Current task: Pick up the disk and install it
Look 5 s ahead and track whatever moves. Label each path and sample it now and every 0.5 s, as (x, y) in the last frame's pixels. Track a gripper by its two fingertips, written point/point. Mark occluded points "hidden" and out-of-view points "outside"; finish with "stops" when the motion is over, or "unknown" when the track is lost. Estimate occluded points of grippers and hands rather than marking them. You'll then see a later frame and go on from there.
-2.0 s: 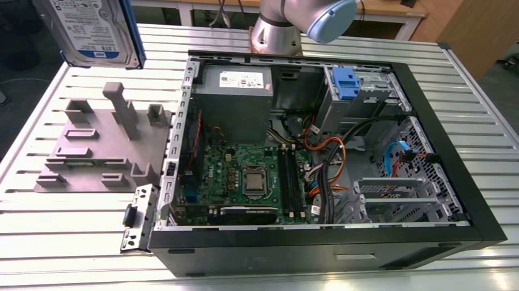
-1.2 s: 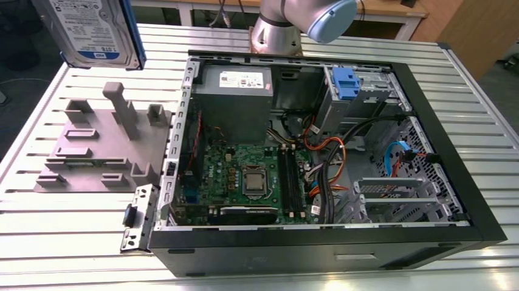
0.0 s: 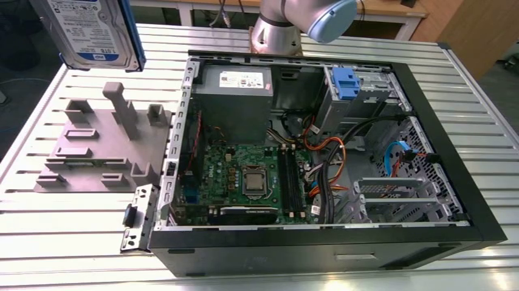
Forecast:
hard disk in blue caddy: (88, 19) (89, 19) (91, 19) (92, 19) (94, 19) (96, 19) (98, 19) (99, 19) (101, 19) stops

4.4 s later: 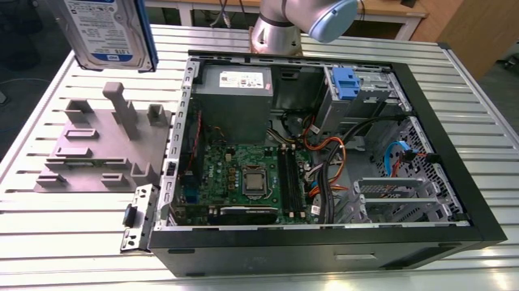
hard disk in blue caddy: (102, 19) (104, 19) (106, 19) (108, 19) (111, 19) (113, 19) (115, 19) (116, 19) (118, 19) stops

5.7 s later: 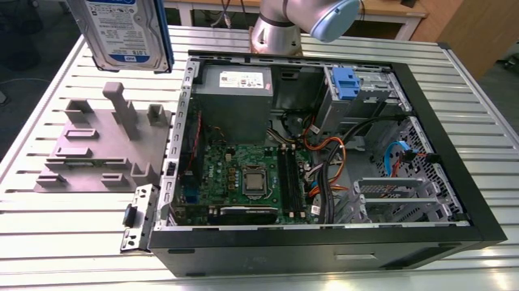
hard disk in blue caddy: (121, 19) (120, 21) (121, 23) (123, 25) (127, 26) (134, 27) (135, 27) stops
gripper: outside outside outside outside/(78, 0) outside/(88, 2) outside/(95, 2) outside/(95, 2) stops

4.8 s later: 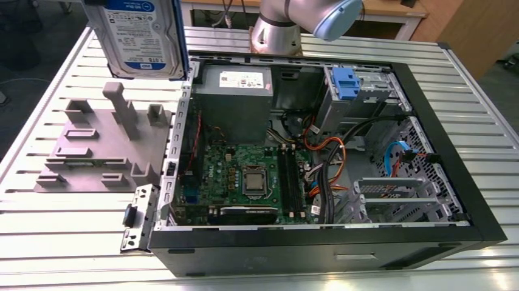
hard disk in blue caddy: (138, 27) (139, 27) (141, 27) (142, 27) (143, 27) (144, 27) (145, 27) (146, 27) (147, 27) (148, 27) (151, 28)
gripper: outside/(99, 3) outside/(100, 3) outside/(102, 3) outside/(103, 3) outside/(105, 3) outside/(106, 3) outside/(107, 3) outside/(108, 3) outside/(110, 3) stops

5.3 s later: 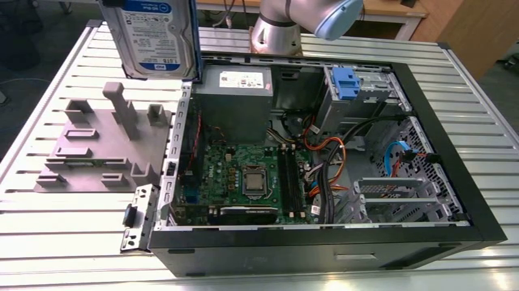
hard disk in blue caddy: (153, 28) (158, 31) (162, 35) (166, 39) (174, 42) (189, 44) (205, 45) (218, 46) (231, 48) (238, 51) (242, 55)
gripper: outside/(117, 4) outside/(124, 6) outside/(125, 11) (134, 4)/(127, 16) (144, 7)/(139, 19) (160, 9)/(156, 21) (178, 10)/(175, 22) (195, 12)/(192, 24) (206, 14)/(204, 26) (210, 17)/(208, 29) (213, 21)/(211, 33)

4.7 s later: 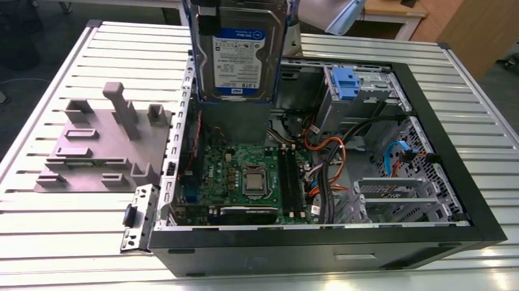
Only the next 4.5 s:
hard disk in blue caddy: (239, 53) (244, 56) (250, 58) (256, 59) (256, 59) (256, 59) (257, 60) (268, 61) (278, 62) (284, 62)
gripper: (211, 18)/(209, 31) (214, 22)/(213, 35) (222, 24)/(221, 37) (228, 25)/(227, 38) (228, 25)/(227, 38) (228, 25)/(227, 38) (228, 26)/(227, 39) (240, 28)/(240, 41) (258, 30)/(259, 43) (261, 30)/(262, 43)

